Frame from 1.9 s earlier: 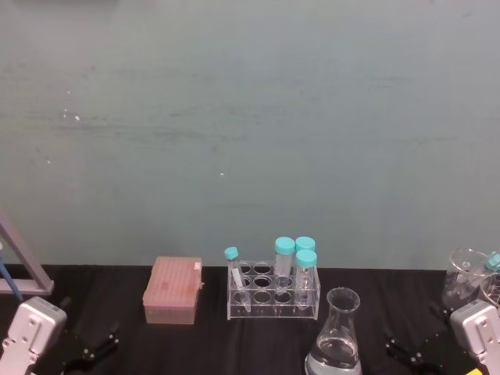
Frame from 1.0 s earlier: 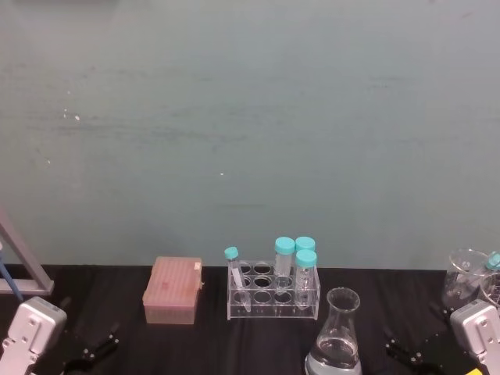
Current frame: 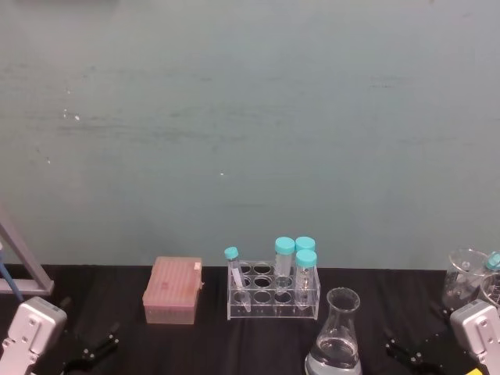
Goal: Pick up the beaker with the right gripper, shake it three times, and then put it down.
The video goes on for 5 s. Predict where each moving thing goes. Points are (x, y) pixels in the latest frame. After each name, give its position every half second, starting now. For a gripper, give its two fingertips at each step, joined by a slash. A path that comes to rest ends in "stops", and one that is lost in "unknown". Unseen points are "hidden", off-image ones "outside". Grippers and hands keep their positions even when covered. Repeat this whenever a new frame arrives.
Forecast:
robot's right gripper: (388, 333)/(431, 308) (388, 333)/(431, 308) (388, 333)/(431, 308) (388, 333)/(431, 308) (388, 333)/(431, 308) (388, 333)/(431, 308) (424, 297)/(472, 279) (396, 263)/(438, 244) (359, 312)/(393, 283) (346, 334)/(381, 309) (331, 330)/(368, 307)

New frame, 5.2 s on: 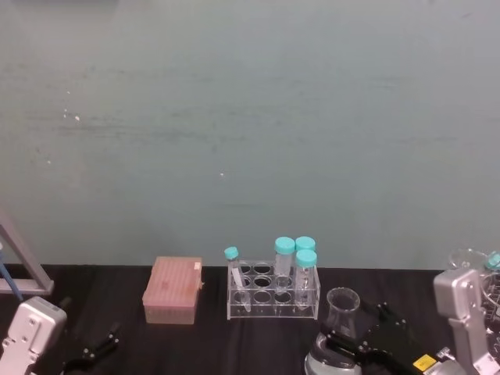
glass conical flask with liquid: (335, 341) (335, 341) (335, 341) (335, 341) (335, 341) (335, 341) (337, 340) (328, 325) (319, 310) (312, 297) (327, 295)
robot's right gripper: (324, 327)/(362, 304) (315, 313)/(356, 293) (310, 315)/(351, 297) (312, 316)/(353, 301) (310, 317)/(350, 302) (315, 314)/(344, 303) (321, 312)/(339, 305) (326, 299)/(344, 292) (326, 257)/(344, 250) (319, 247)/(329, 257) (325, 256)/(336, 267)

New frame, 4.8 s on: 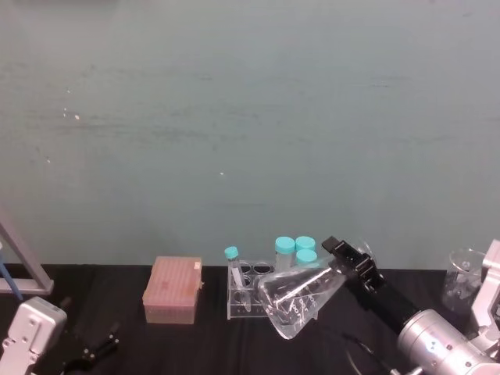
glass conical flask with liquid: (309, 291) (354, 302) (381, 283) (373, 286) (359, 304) (356, 310) (356, 312) (347, 316) (325, 310) (347, 301) (380, 291)
robot's right gripper: (327, 245)/(332, 260) (338, 264)/(357, 258) (351, 274)/(364, 254) (347, 265)/(363, 247) (337, 271)/(356, 261) (339, 278)/(358, 269) (338, 277)/(357, 268) (338, 278)/(357, 270) (332, 259)/(341, 269) (333, 267)/(346, 273) (355, 271)/(372, 253)

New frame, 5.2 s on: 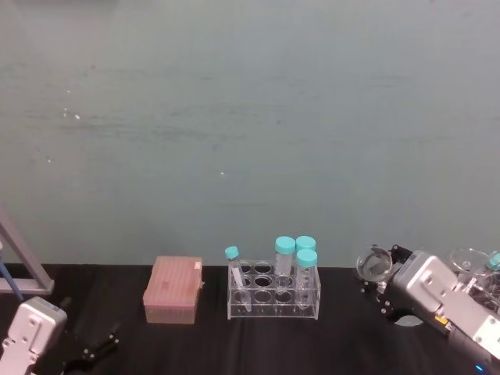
glass conical flask with liquid: (393, 288) (383, 295) (358, 314) (361, 316) (360, 316) (357, 315) (331, 303) (336, 312) (378, 298) (372, 300) (360, 309)
robot's right gripper: (361, 273)/(376, 253) (356, 270)/(373, 253) (340, 280)/(359, 271) (344, 280)/(364, 271) (343, 280)/(362, 271) (342, 278)/(361, 270) (342, 253)/(351, 262) (341, 263)/(355, 268) (348, 285)/(362, 264) (345, 281)/(360, 262) (338, 277)/(356, 266)

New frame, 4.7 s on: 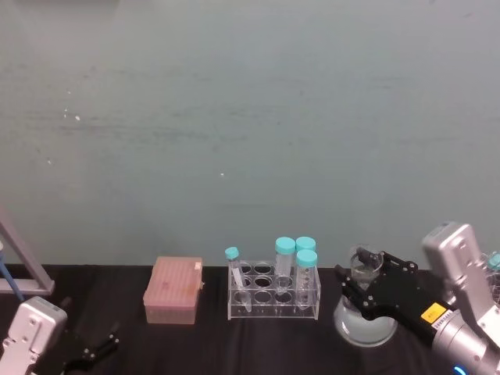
glass conical flask with liquid: (366, 301) (355, 315) (356, 315) (356, 314) (355, 314) (356, 315) (361, 314) (363, 316) (358, 329) (351, 332) (348, 333)
robot's right gripper: (340, 272)/(358, 258) (338, 280)/(357, 270) (339, 280)/(357, 270) (338, 280)/(357, 270) (338, 280)/(357, 270) (338, 280)/(357, 270) (349, 280)/(367, 273) (348, 282)/(366, 274) (342, 298)/(359, 290) (335, 301)/(352, 292) (332, 302)/(348, 293)

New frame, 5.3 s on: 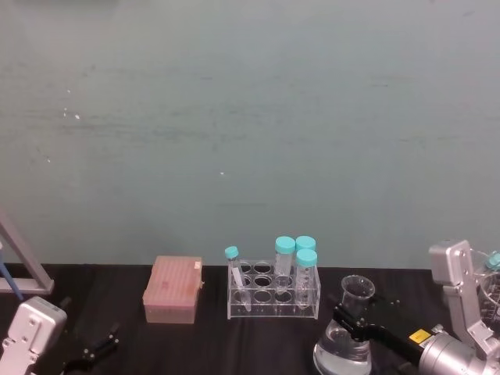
robot's right gripper: (331, 302)/(347, 293) (329, 303)/(345, 295) (327, 304)/(343, 296) (326, 306)/(342, 297) (325, 307)/(341, 299) (324, 306)/(341, 298) (321, 307)/(344, 295) (315, 311)/(351, 293) (319, 295)/(355, 276) (388, 247)/(436, 237) (407, 297)/(454, 288)

